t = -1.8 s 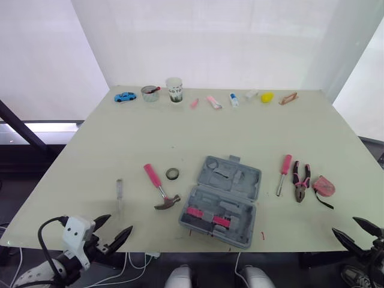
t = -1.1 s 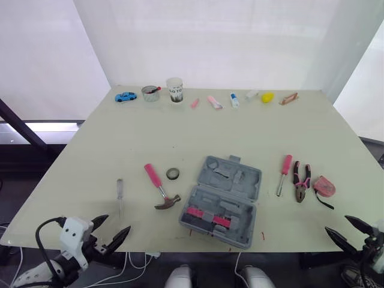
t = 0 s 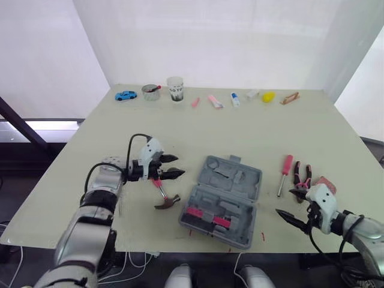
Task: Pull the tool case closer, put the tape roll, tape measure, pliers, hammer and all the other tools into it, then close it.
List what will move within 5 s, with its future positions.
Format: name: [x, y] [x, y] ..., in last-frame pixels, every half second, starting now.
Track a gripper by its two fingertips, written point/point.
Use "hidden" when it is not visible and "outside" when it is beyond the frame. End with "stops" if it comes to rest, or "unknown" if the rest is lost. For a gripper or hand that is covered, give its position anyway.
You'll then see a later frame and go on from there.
gray plastic tool case: [222, 202] [222, 202] [222, 202] [221, 201] [221, 201] [220, 201] [220, 201] [220, 203] [224, 213] [225, 217] [225, 222]
left gripper: [178, 158]/[185, 172] [185, 171]/[188, 175] [188, 178]/[189, 179] [188, 182]/[189, 183] [192, 183]/[192, 184] [196, 183]/[197, 184] [197, 183]/[197, 184] [196, 185]/[197, 187] [197, 198]/[197, 199] [196, 206]/[196, 207] [195, 213]/[195, 215]
right gripper: [275, 209]/[289, 191] [266, 205]/[271, 199] [259, 203]/[260, 202] [252, 202]/[253, 201] [250, 202]/[251, 200] [249, 202]/[250, 200] [249, 202]/[250, 200] [249, 203]/[250, 202] [254, 211]/[254, 210] [254, 214]/[254, 212] [254, 216]/[254, 214]

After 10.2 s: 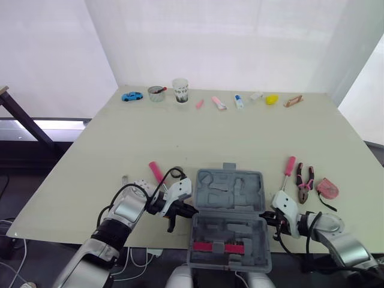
left gripper: [199, 211]/[199, 213] [199, 211]/[199, 213] [199, 211]/[199, 213] [197, 212]/[197, 214] [197, 213]/[197, 215] [199, 213]/[199, 214] [198, 214]/[198, 215] [183, 210]/[184, 211] [151, 199]/[153, 201] [102, 212]/[117, 216] [79, 223]/[103, 232]
right gripper: [259, 216]/[259, 215] [258, 216]/[259, 215] [258, 215]/[258, 214] [260, 217]/[260, 216] [261, 218]/[262, 217] [261, 218]/[262, 217] [262, 219]/[263, 218] [277, 219]/[277, 217] [310, 214]/[311, 212] [337, 226]/[352, 221] [344, 233]/[368, 224]

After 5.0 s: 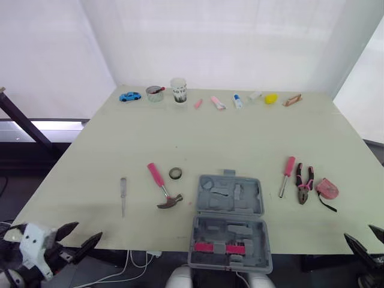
black tape roll: [175, 173] [175, 173] [175, 173] [175, 173] [175, 173] [175, 173] [176, 171] [187, 162] [213, 173] [213, 180] [209, 181]
left gripper: [79, 223]/[103, 232] [119, 179]/[131, 203] [155, 163]/[160, 187] [170, 163]/[168, 178] [175, 167]/[171, 179] [177, 169]/[173, 181] [178, 167]/[175, 177] [189, 157]/[188, 168] [215, 169]/[212, 179] [215, 177]/[212, 187] [211, 177]/[207, 187]
right gripper: [344, 233]/[368, 224] [298, 208]/[313, 188] [280, 207]/[287, 181] [278, 205]/[286, 179] [275, 207]/[283, 180] [271, 206]/[279, 178] [271, 208]/[277, 178] [275, 208]/[281, 178] [284, 213]/[292, 186] [287, 217]/[295, 189] [288, 216]/[296, 188]

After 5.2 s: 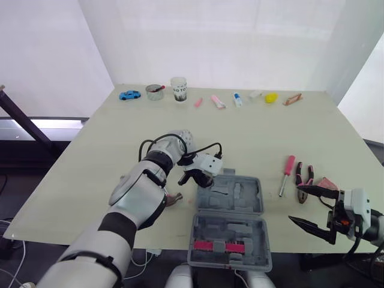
left gripper: [209, 177]/[205, 187] [210, 177]/[206, 187] [210, 177]/[206, 187] [210, 177]/[205, 189] [211, 175]/[203, 195] [212, 173]/[202, 196] [210, 165]/[207, 174] [211, 160]/[211, 162] [212, 160]/[213, 166] [211, 160]/[214, 171] [212, 166]/[214, 171]
right gripper: [288, 216]/[296, 187] [288, 217]/[296, 188] [287, 220]/[295, 190] [286, 217]/[295, 187] [286, 218]/[295, 189] [285, 218]/[294, 189] [283, 212]/[294, 185] [278, 210]/[290, 184] stops

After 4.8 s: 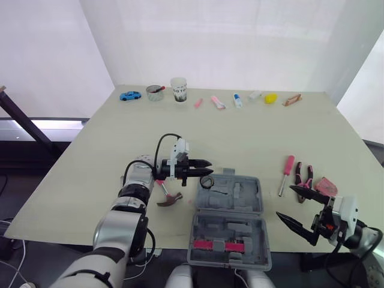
left gripper: [212, 164]/[214, 171] [213, 168]/[214, 171] [213, 181]/[214, 183] [214, 182]/[215, 184] [187, 164]/[188, 166] [108, 199]/[127, 207] [87, 217]/[109, 222] [112, 196]/[131, 208] [162, 169]/[173, 192] [194, 162]/[199, 190] [205, 160]/[207, 191]
right gripper: [276, 212]/[289, 186] [276, 211]/[289, 186] [274, 210]/[287, 184] [271, 208]/[284, 182] [289, 193]/[307, 174] [329, 222]/[352, 212] [341, 232]/[366, 225] [330, 209]/[356, 204] [314, 192]/[340, 191] [310, 195]/[335, 192] [308, 193]/[332, 189]

